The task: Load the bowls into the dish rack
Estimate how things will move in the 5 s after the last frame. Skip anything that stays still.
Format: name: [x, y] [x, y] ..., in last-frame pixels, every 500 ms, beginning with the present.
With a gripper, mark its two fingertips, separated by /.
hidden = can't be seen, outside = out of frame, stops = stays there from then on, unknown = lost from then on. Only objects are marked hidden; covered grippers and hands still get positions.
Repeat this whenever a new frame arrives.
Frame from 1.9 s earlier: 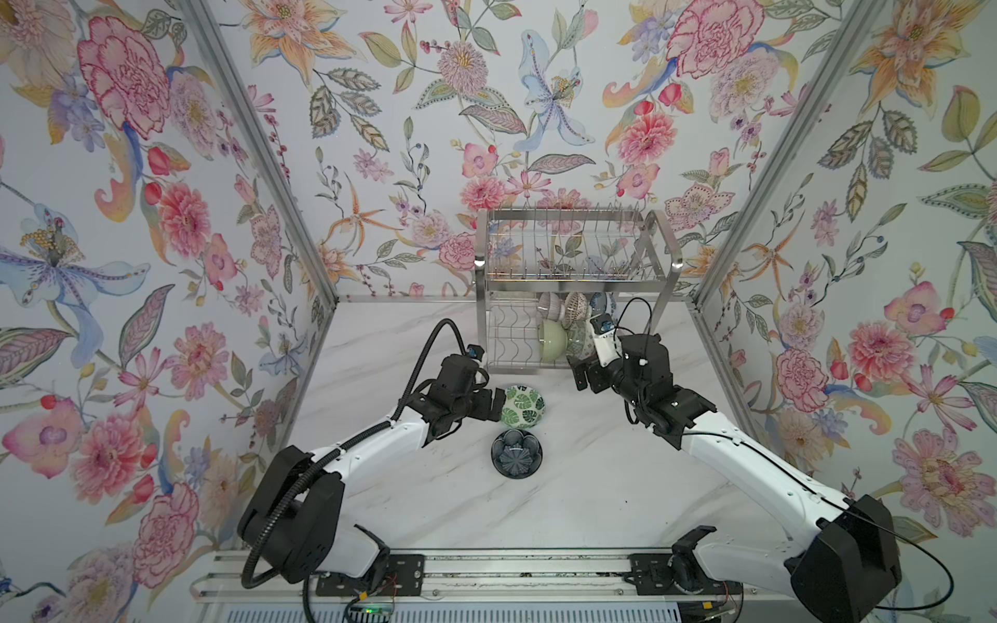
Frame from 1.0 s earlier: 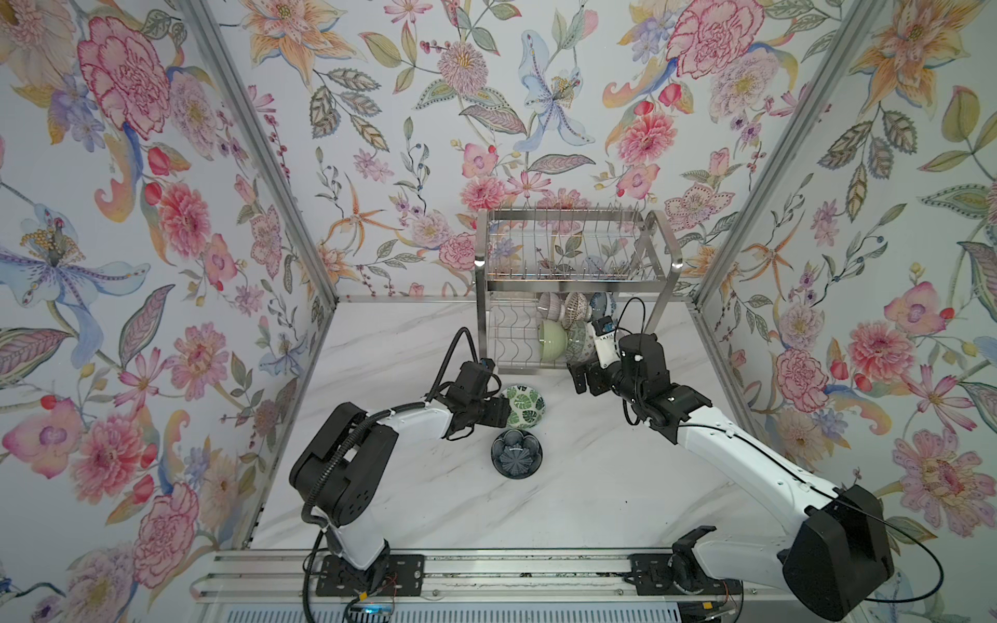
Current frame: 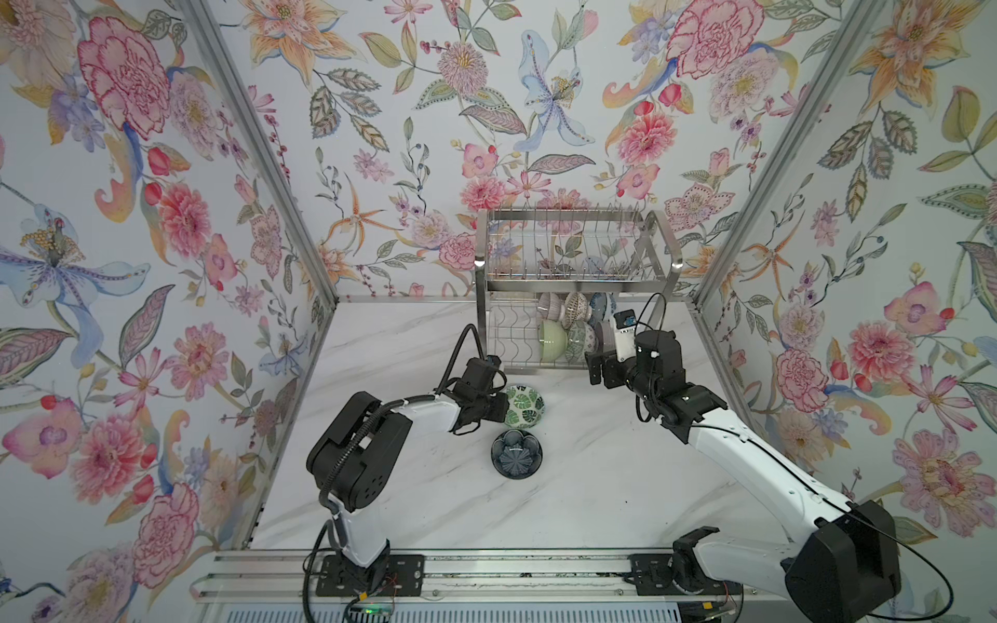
green leaf-patterned bowl: [522, 407] [520, 408] [513, 396] [513, 363] [528, 341] [541, 335] [544, 335] [546, 343] [547, 353] [544, 359] [528, 348]
robot's left gripper: [498, 404]/[509, 406] [502, 401]/[505, 402] [493, 387]/[497, 388] [491, 349]/[494, 351] [511, 325]/[514, 326] [521, 319]/[524, 320] [522, 319]/[526, 321] [518, 317]/[536, 325] [492, 304]/[534, 322] [425, 311]/[469, 318] [415, 318]/[460, 325]
robot's right gripper: [587, 355]/[627, 344] [598, 350]/[640, 342] [598, 353]/[639, 345] [588, 353]/[626, 342] [562, 349]/[591, 339] [551, 340]/[560, 337] [556, 333]/[560, 332] [559, 337]/[562, 337] [567, 346]/[569, 346] [560, 345]/[562, 343] [543, 338]/[545, 336]

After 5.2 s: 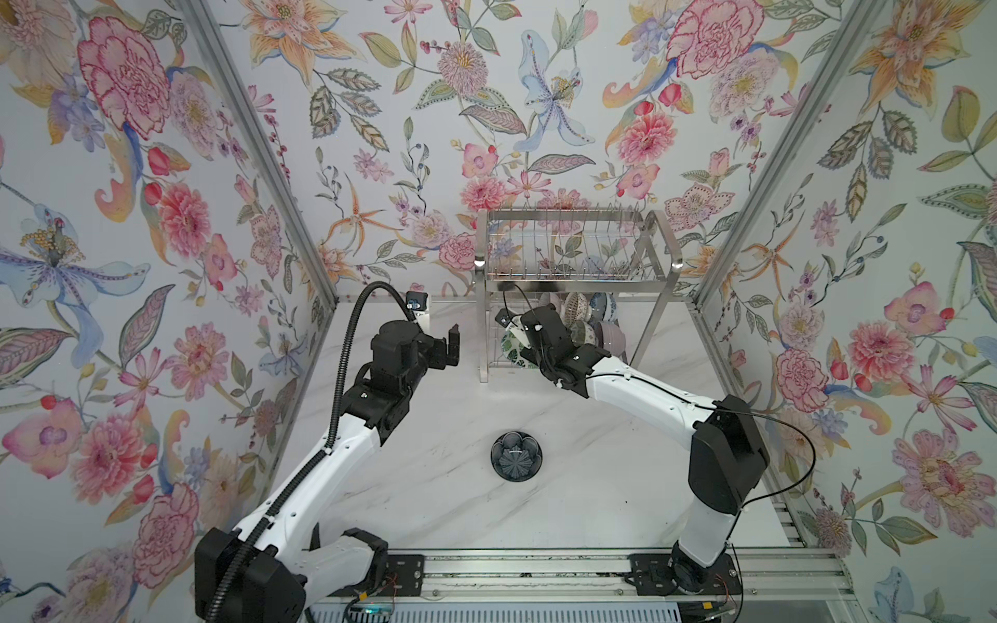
green leaf-patterned bowl: [522, 344] [521, 333] [516, 327] [511, 321] [511, 317] [515, 314] [515, 310] [515, 306] stops
robot's right gripper: [539, 328]/[540, 326] [540, 317]/[542, 316] [531, 313]/[533, 311] [526, 307]/[528, 305] [523, 305]/[524, 304] [532, 301]/[534, 299] [529, 297]/[531, 295] [525, 294]/[527, 293] [518, 288]/[520, 287] [522, 283]/[523, 282] [527, 282]/[528, 281]

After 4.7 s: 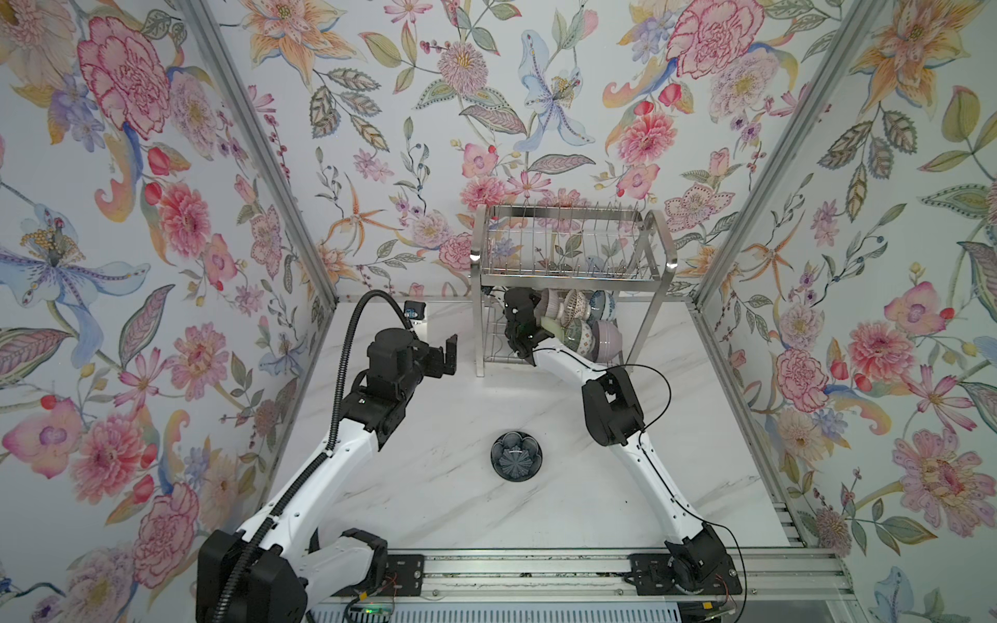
robot's right gripper: [525, 283]/[526, 281] [528, 282]/[529, 281] [527, 283]/[529, 280] [525, 284]/[527, 280] [521, 289]/[525, 282] [520, 291]/[524, 285] [518, 297]/[527, 283] [517, 300]/[532, 278] [515, 301]/[535, 276] [517, 310]/[540, 285] [510, 326]/[534, 298]

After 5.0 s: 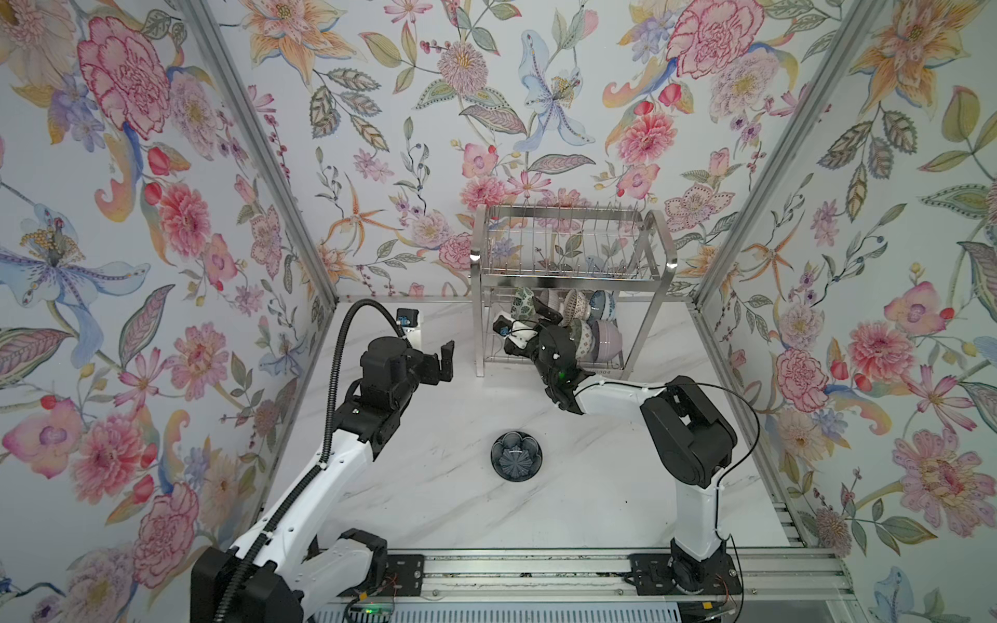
dark blue patterned bowl: [516, 456] [516, 456] [516, 456] [516, 456] [514, 456] [505, 453] [502, 447] [513, 378] [523, 343] [528, 338] [531, 340]
robot's left gripper: [412, 339]/[454, 345] [431, 365]/[470, 374] [460, 411]/[494, 428] [471, 432]/[504, 448] [475, 441]/[504, 455] [493, 445]/[498, 448] [488, 434]/[491, 436] [494, 365]/[499, 367] [504, 329]/[509, 331] stops
robot's right gripper: [510, 326]/[534, 298] [520, 338]/[554, 308] [571, 345]/[610, 331] [575, 349]/[614, 338] [577, 348]/[615, 337] [577, 346]/[616, 336] [578, 347]/[616, 336] [569, 347]/[605, 336] [544, 350]/[570, 340] [541, 339]/[552, 337] [546, 336]/[549, 335]

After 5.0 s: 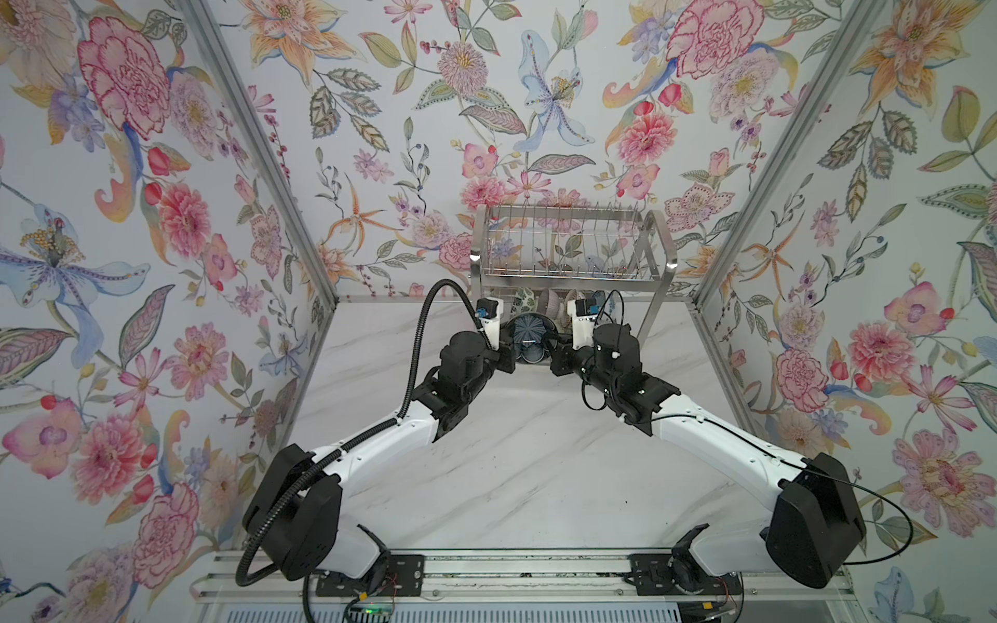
dark blue patterned bowl: [531, 340] [541, 352] [528, 355] [510, 341] [510, 334] [511, 331] [508, 326] [505, 322] [506, 320] stops
robot's left gripper: [509, 324]/[514, 326] [470, 315]/[512, 328] [410, 317]/[456, 324] [406, 326]/[452, 333] stops
robot's right gripper: [546, 336]/[549, 335] [558, 343]/[561, 342] [545, 341]/[547, 339] [529, 322]/[531, 320] [531, 318]/[532, 316] [528, 310]/[530, 308] [526, 310]/[528, 308] [522, 306]/[524, 304] stops

